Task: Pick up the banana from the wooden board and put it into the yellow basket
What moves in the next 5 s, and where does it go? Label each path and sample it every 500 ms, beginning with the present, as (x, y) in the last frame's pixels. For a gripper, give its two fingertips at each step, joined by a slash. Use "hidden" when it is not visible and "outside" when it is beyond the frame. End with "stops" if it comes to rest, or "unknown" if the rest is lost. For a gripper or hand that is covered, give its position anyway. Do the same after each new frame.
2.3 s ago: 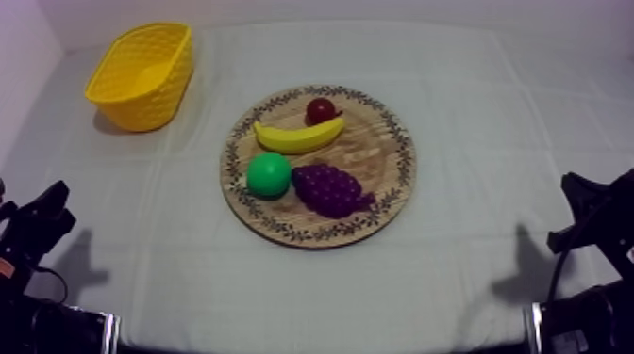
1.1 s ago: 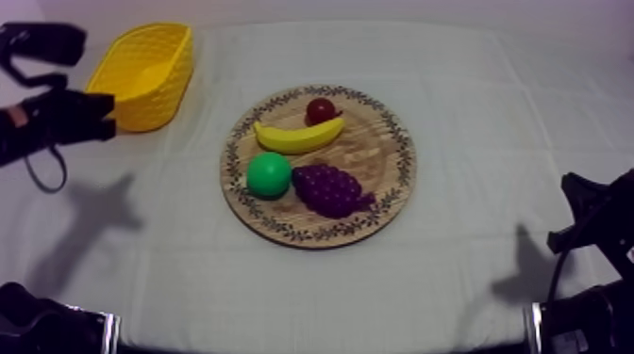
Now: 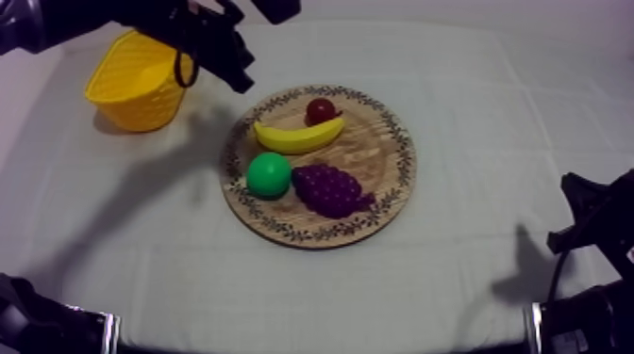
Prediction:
robot's left gripper: (246, 65)/(246, 66) (274, 84)/(274, 85) (274, 90)/(276, 95) (269, 84)/(283, 114) (260, 76)/(286, 127) (267, 83)/(291, 135) (271, 103)/(292, 152) (280, 112)/(299, 161) (287, 119)/(305, 166) (288, 122)/(306, 164) (287, 123)/(304, 160)

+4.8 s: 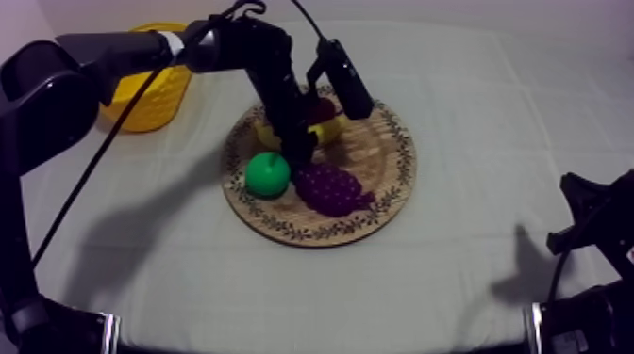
yellow banana: (299, 134) (298, 134) (293, 131) (288, 128) (284, 123) (288, 110) (293, 97) (267, 77) (197, 47) (140, 25) (131, 34)
red cherry: (320, 111) (318, 110) (310, 109) (299, 107) (292, 108) (295, 116) (297, 125) (299, 128) (298, 122) (296, 118) (290, 127)
robot's left gripper: (288, 123)/(305, 160) (285, 123)/(301, 159) (284, 126)/(298, 153) (286, 128)/(297, 148) (286, 128)/(296, 146) (285, 127)/(295, 144) (295, 113)/(306, 131) (288, 73)/(302, 92) (218, 16)/(235, 29) (143, 18)/(161, 26) (131, 35)/(148, 40)

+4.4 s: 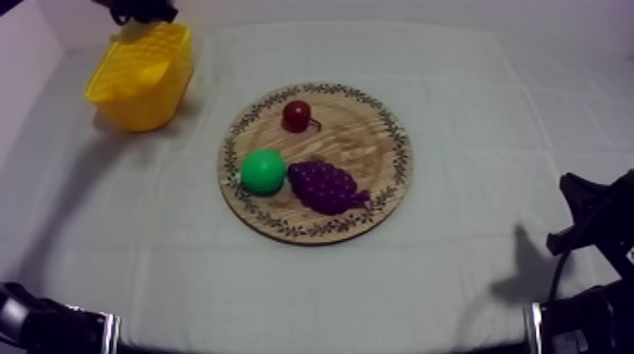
yellow banana: (142, 23) (133, 32) (124, 42) (132, 56) (140, 70) (145, 79) hidden hidden hidden hidden hidden
red cherry: (297, 117) (291, 125) (285, 133) (288, 127) (291, 121) stops
robot's left gripper: (153, 12)/(171, 21) (131, 34)/(148, 40) (128, 41)/(145, 46) (137, 51)/(153, 56) (147, 70)/(162, 75) (144, 74)/(164, 81) (138, 62)/(163, 71) (140, 54)/(145, 56) (110, 32)/(110, 32) (49, 39)/(49, 39) (51, 134)/(51, 134)

